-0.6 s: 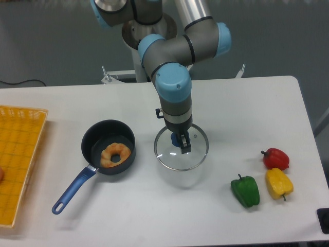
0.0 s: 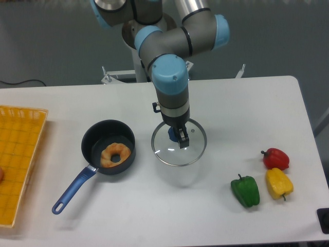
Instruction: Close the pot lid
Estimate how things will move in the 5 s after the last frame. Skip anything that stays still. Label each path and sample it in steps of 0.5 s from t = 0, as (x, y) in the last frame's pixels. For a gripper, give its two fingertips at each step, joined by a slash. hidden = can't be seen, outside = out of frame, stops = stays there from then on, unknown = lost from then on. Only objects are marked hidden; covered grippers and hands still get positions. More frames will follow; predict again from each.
glass lid with blue knob: (179, 142) (168, 137) (155, 134) (133, 134) (118, 135) (111, 138) (109, 141) stops
gripper: (182, 143)/(178, 131) (178, 135)/(173, 122) (156, 135)/(152, 123) (130, 135)/(126, 123) (118, 135)/(114, 124) (112, 138)/(108, 127) (110, 142)/(106, 131) stops

